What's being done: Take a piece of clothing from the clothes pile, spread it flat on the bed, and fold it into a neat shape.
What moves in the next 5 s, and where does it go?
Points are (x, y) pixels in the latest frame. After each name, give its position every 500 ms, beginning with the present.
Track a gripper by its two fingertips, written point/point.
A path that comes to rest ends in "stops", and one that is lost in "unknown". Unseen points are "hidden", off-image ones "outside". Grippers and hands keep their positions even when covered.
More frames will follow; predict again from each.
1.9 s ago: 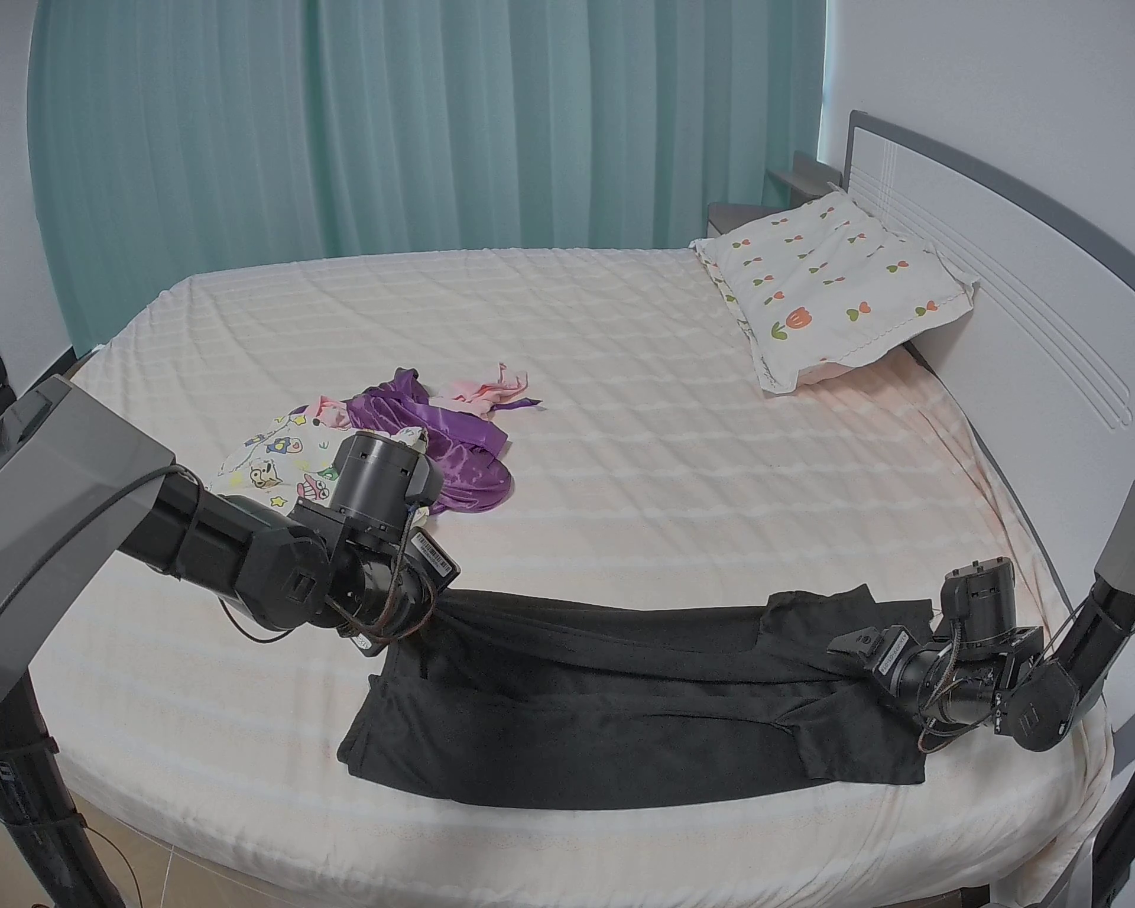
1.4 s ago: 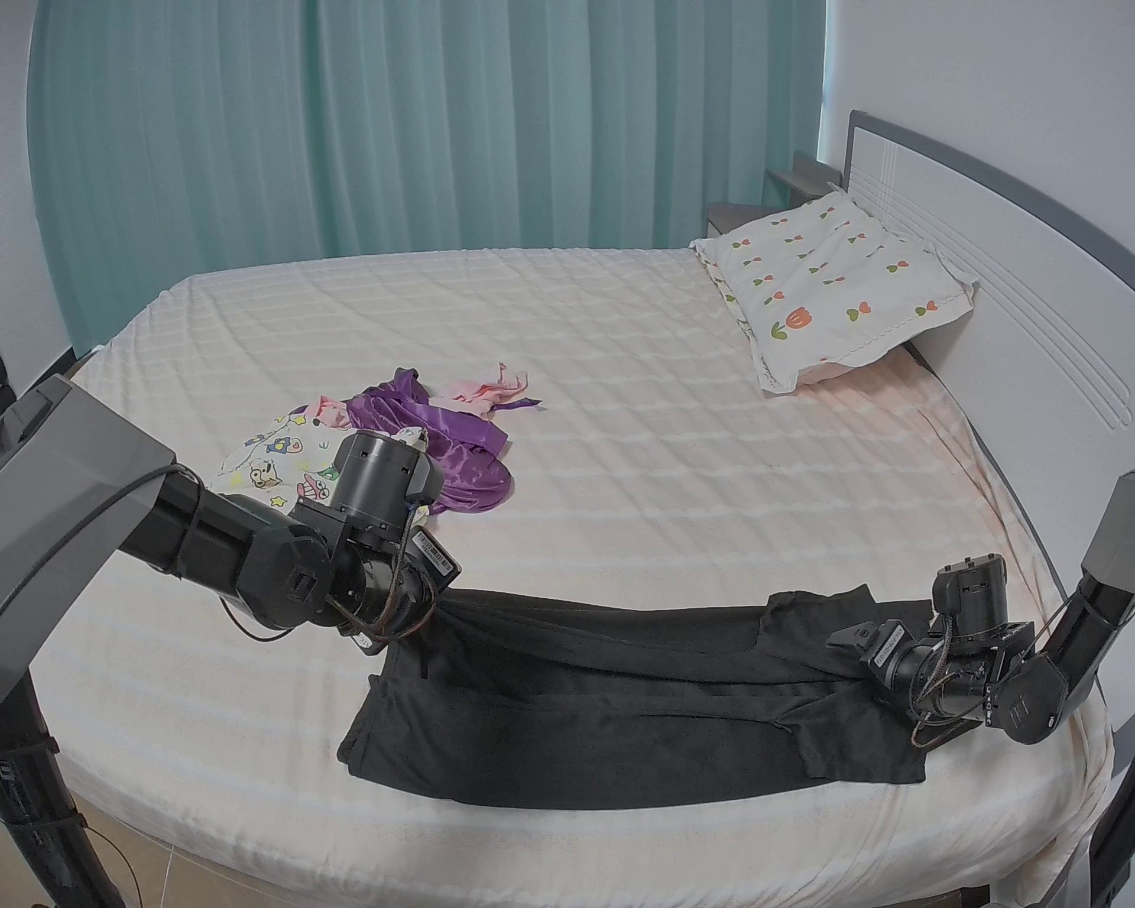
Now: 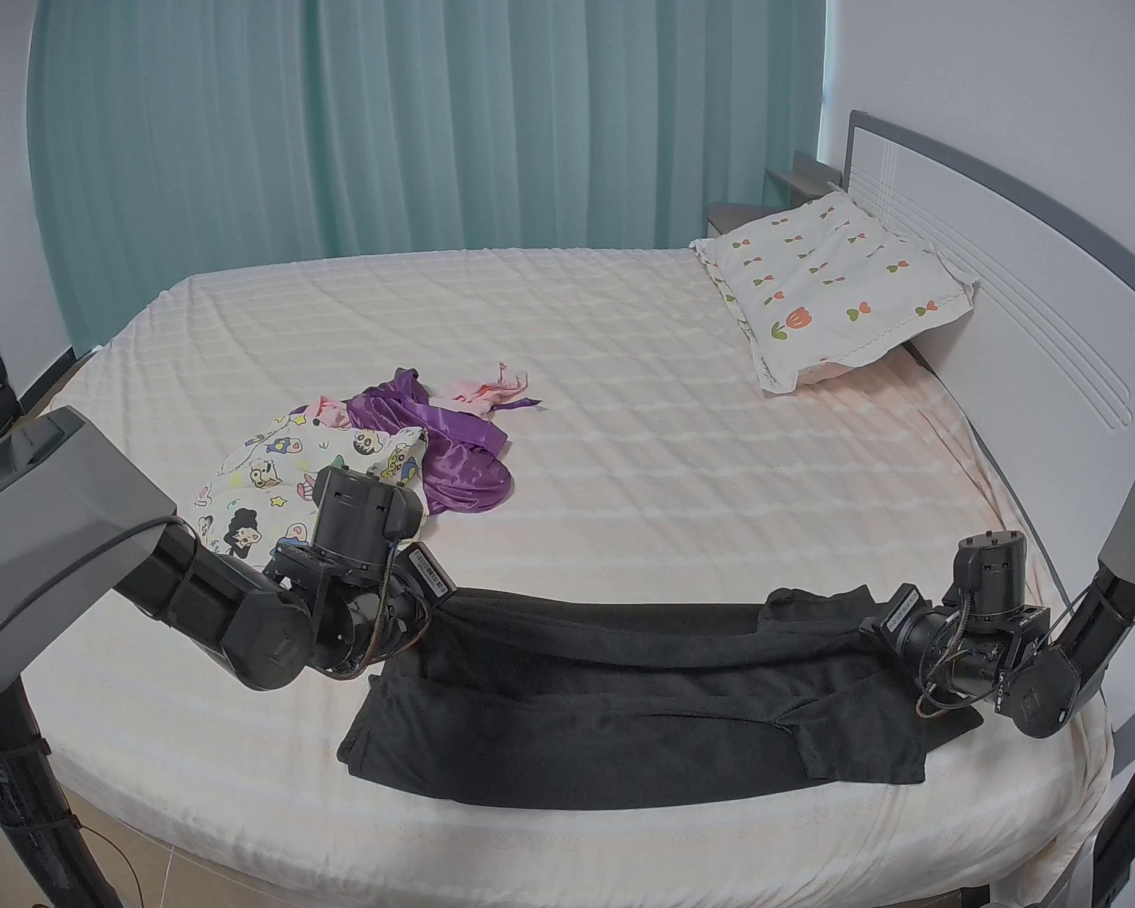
robot's left gripper: (422, 595)/(426, 592) (415, 543)/(419, 539) (409, 595)/(413, 592) (416, 642)/(421, 639) (386, 685)/(462, 642) (350, 647)/(425, 603) (366, 630)/(438, 601) (392, 614)/(436, 592) (377, 585)/(380, 583) (358, 588)/(403, 554) (348, 613)/(406, 566)
robot's right gripper: (865, 624)/(867, 628) (881, 534)/(883, 538) (889, 597)/(891, 600) (881, 658)/(885, 659) (855, 643)/(908, 674) (877, 606)/(926, 643) (875, 604)/(924, 640) (871, 603)/(920, 639) (864, 607)/(914, 643) (869, 604)/(919, 641) (876, 601)/(923, 641)

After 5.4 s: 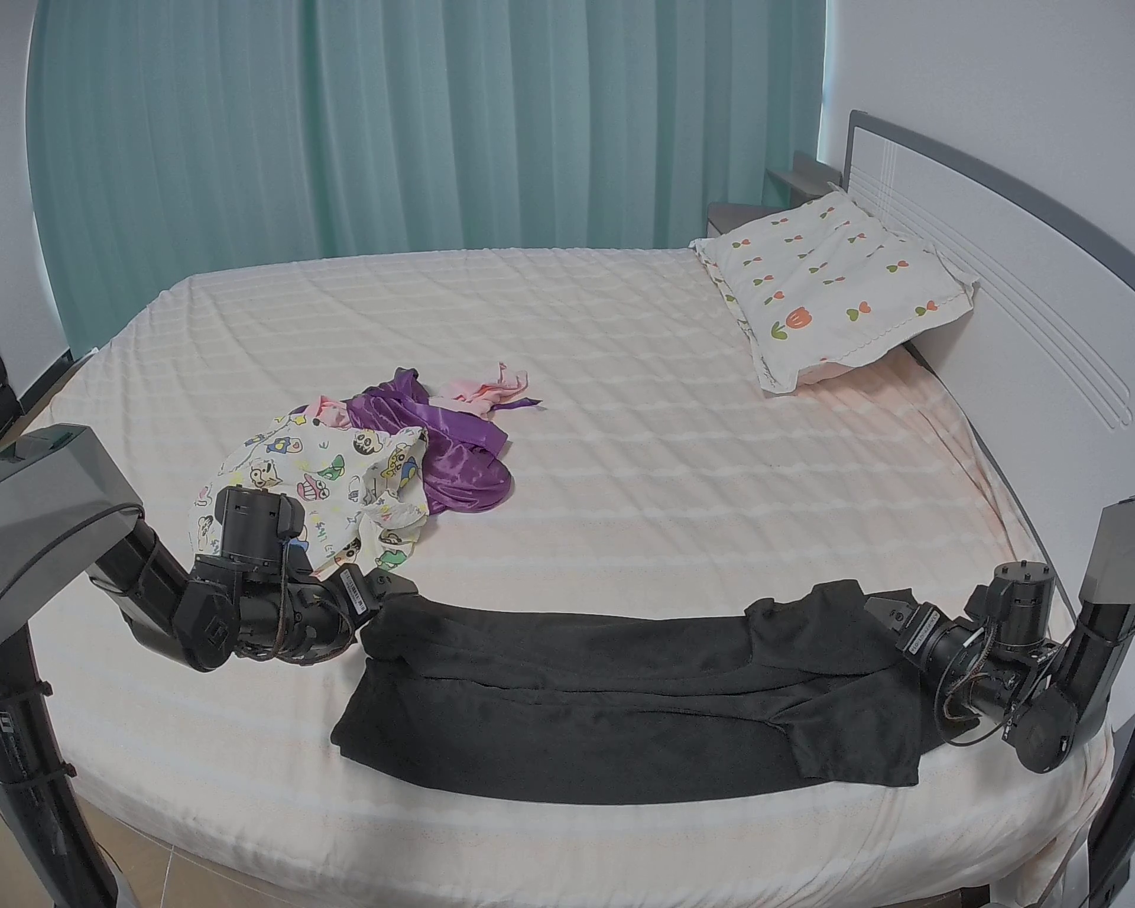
black garment: (644, 697) (644, 697) (644, 697) (644, 697) (644, 697) (644, 697) (643, 699) (642, 702) (598, 701) (497, 696) (466, 700)
robot's left gripper: (356, 636)/(415, 590) (378, 647)/(396, 635) (373, 653)/(377, 651) (334, 653)/(395, 613) (359, 641)/(420, 614) (379, 638)/(441, 618) (398, 657)/(459, 647) (415, 656)/(420, 655) (343, 635)/(348, 633) (196, 595)/(199, 590) (226, 587)/(230, 582)

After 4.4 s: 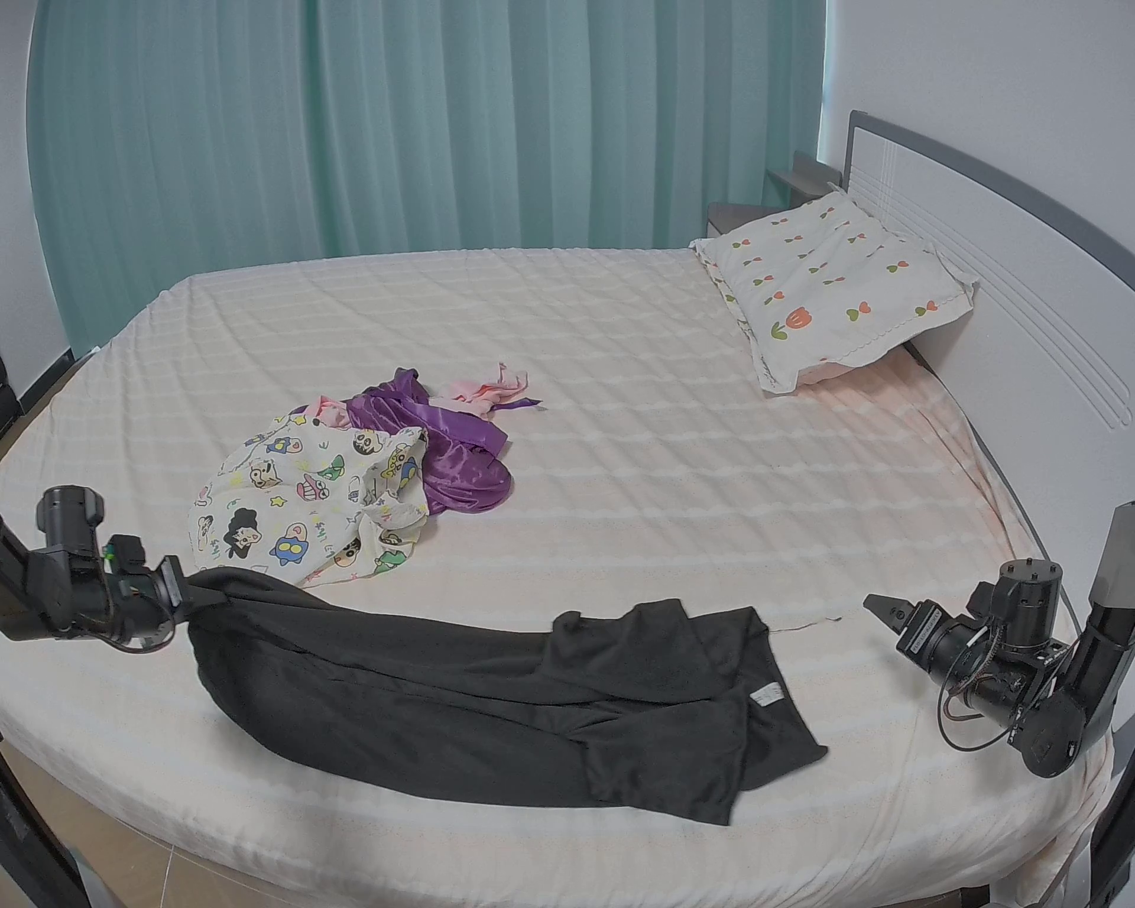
black garment: (507, 695) (454, 699) (516, 706) (571, 709) (577, 709) (580, 709) (587, 700) (599, 685) (640, 676) (706, 677) (709, 683)
robot's left gripper: (225, 604)/(228, 600) (201, 589)/(205, 584) (384, 596)/(391, 592) (603, 623)/(612, 618) (635, 618)/(687, 587) (572, 635)/(654, 569) (459, 679)/(521, 607) (409, 700)/(455, 623) (382, 695)/(417, 615) (383, 696)/(417, 618) (384, 704)/(419, 628)
robot's right gripper: (869, 599)/(917, 639) (869, 598)/(916, 638) (869, 598)/(916, 638) (864, 601)/(912, 640) (857, 605)/(907, 643) (855, 606)/(904, 644) (837, 616)/(889, 652) (807, 633)/(868, 663) (729, 652)/(811, 665) (699, 660)/(789, 654) (780, 674)/(863, 671)

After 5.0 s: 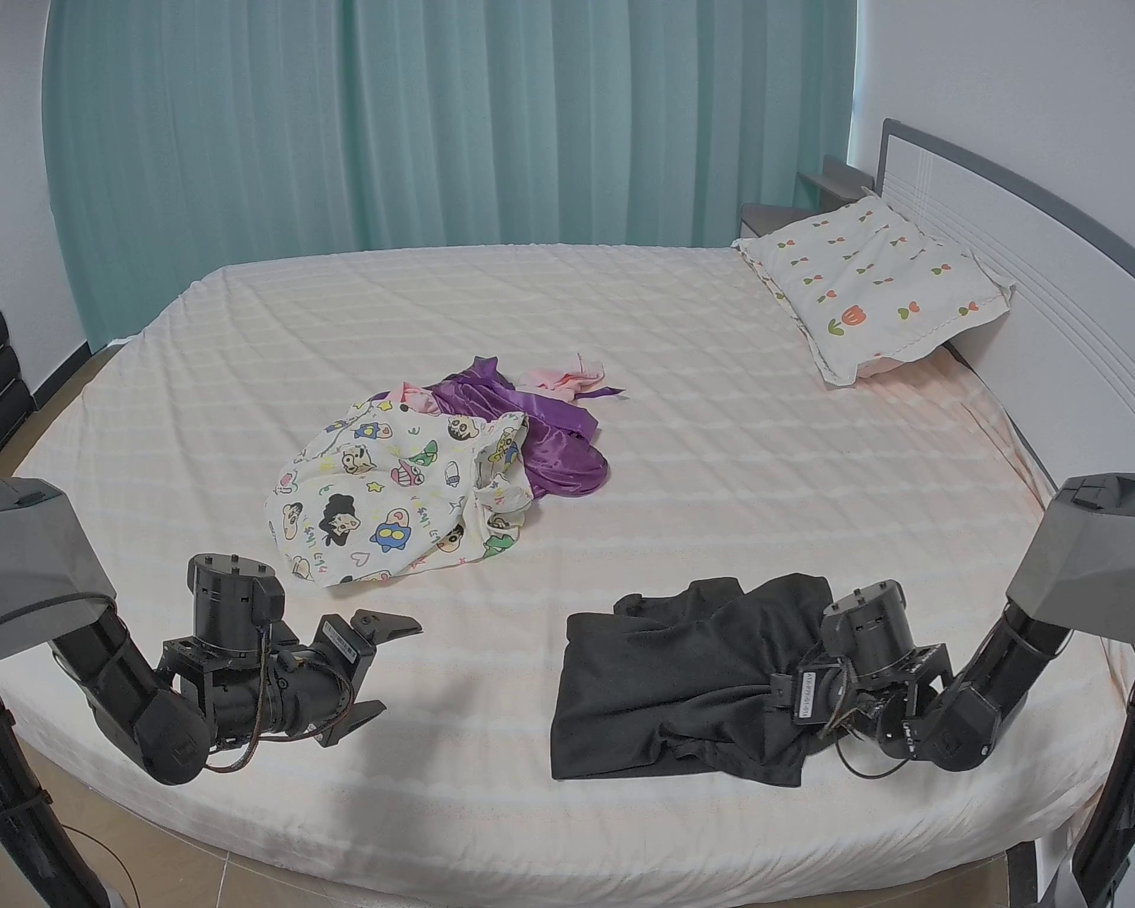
robot's left gripper: (384, 704)/(419, 628) (386, 708)/(422, 632) (387, 709)/(422, 633) (388, 712)/(424, 637) (389, 714)/(425, 639) (390, 718)/(426, 642) (391, 721)/(427, 646) (399, 730)/(438, 657) stops
robot's right gripper: (780, 674)/(863, 671) (819, 668)/(890, 686) (857, 713)/(927, 719) (838, 687)/(910, 693) (830, 715)/(903, 719) (877, 728)/(946, 734) (858, 616)/(918, 641) (799, 555)/(848, 590) (814, 575)/(824, 584) (837, 544)/(839, 546) (841, 537)/(852, 559)

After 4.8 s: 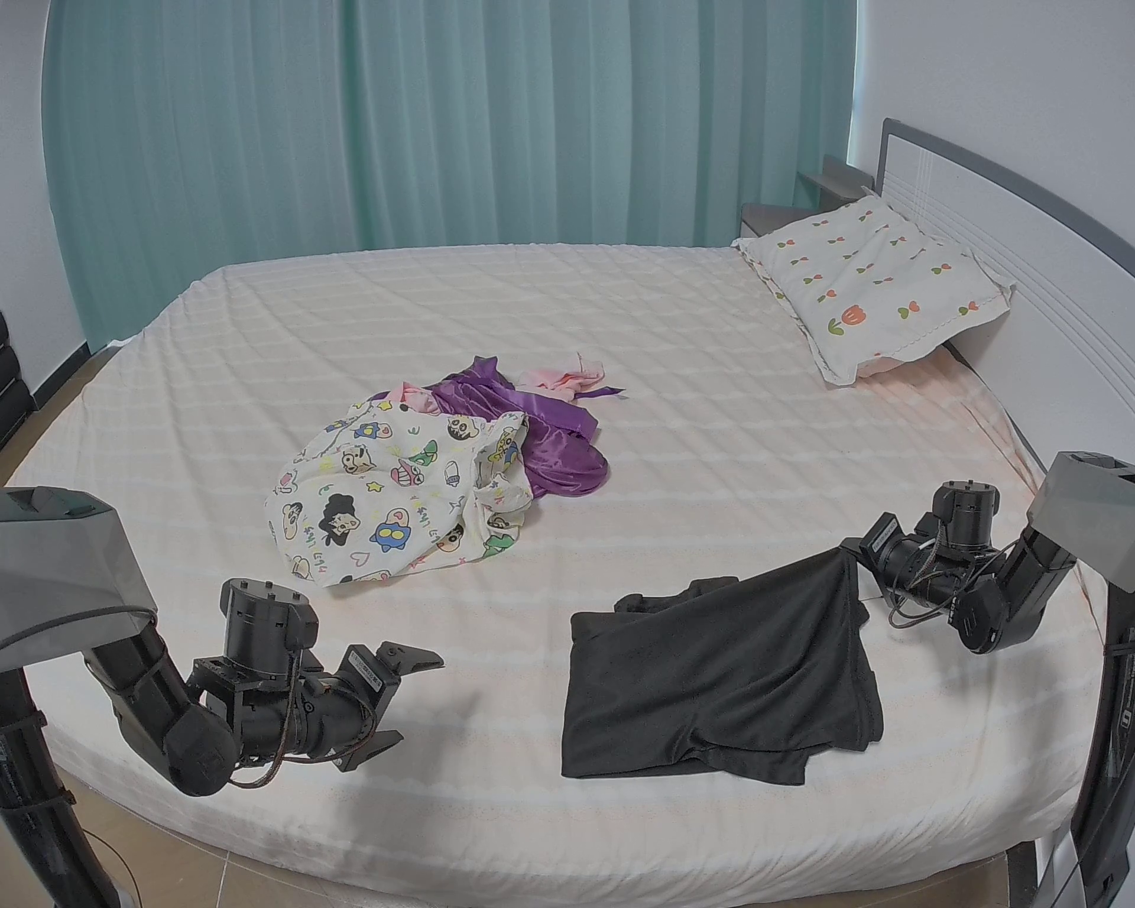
black garment: (727, 674) (724, 677) (724, 677) (721, 663) (718, 649) (720, 649) (732, 653) stops
robot's right gripper: (845, 543)/(847, 546) (840, 523)/(869, 577) (849, 605)/(889, 654) (835, 650)/(881, 689) (821, 649)/(864, 682) (858, 687)/(861, 689) (883, 698)/(886, 699) (875, 666)/(921, 693) (849, 666)/(894, 697) (840, 686)/(887, 714) (874, 718)/(877, 719)

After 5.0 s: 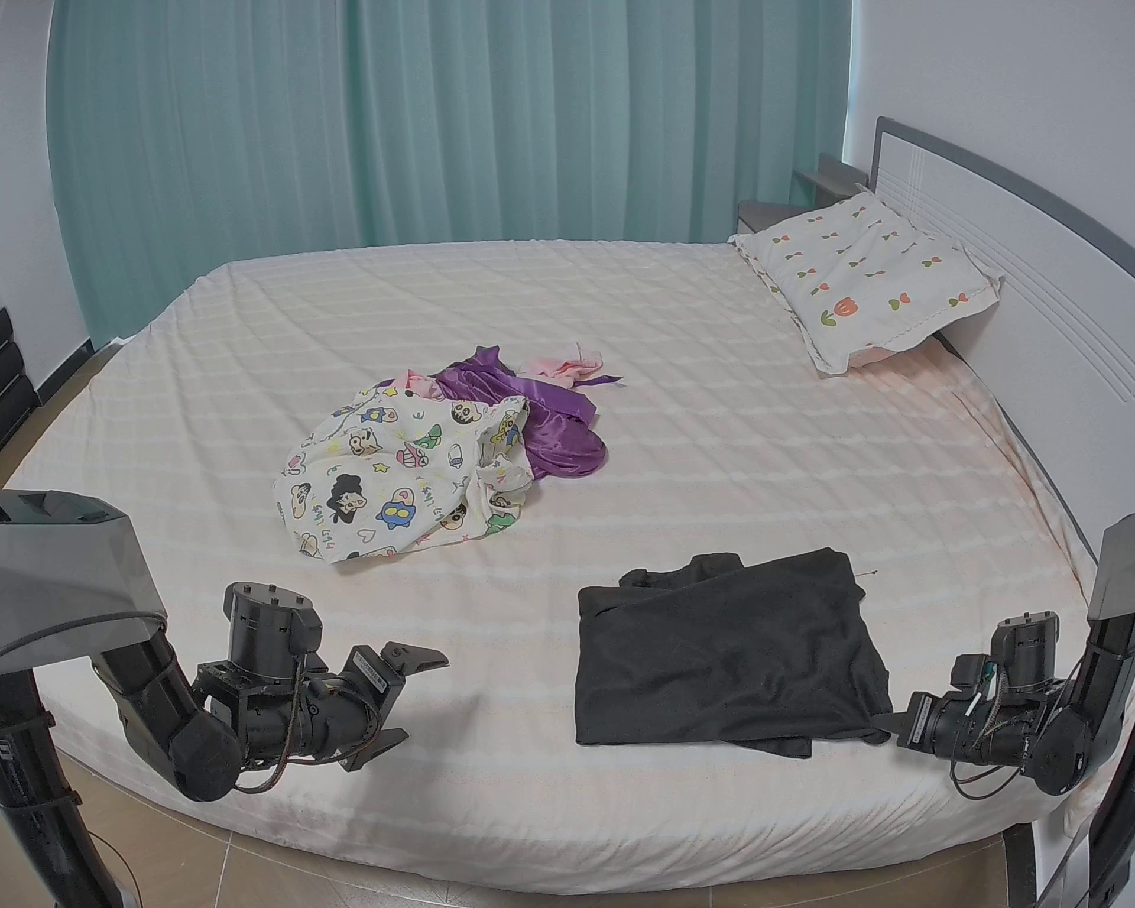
black garment: (732, 654) (736, 656) (738, 658) (718, 658) (680, 666) (680, 670) (683, 667) (681, 668) (647, 671) (614, 684) (608, 686)
robot's left gripper: (407, 732)/(446, 661) (407, 732)/(445, 661) (407, 732)/(446, 660) (407, 731)/(446, 659) (407, 728)/(443, 654) (406, 726)/(442, 653) (406, 726)/(442, 653) (404, 717)/(440, 644) (436, 707)/(476, 636) (436, 691)/(504, 658) (431, 671)/(503, 645)
robot's right gripper: (874, 718)/(877, 719) (882, 724)/(903, 728) (872, 628)/(914, 658) (842, 565)/(880, 602) (776, 557)/(815, 595) (785, 561)/(787, 564) (796, 549)/(799, 554) (809, 523)/(839, 571) (822, 520)/(851, 569) (820, 527)/(849, 576) (816, 535)/(846, 582)

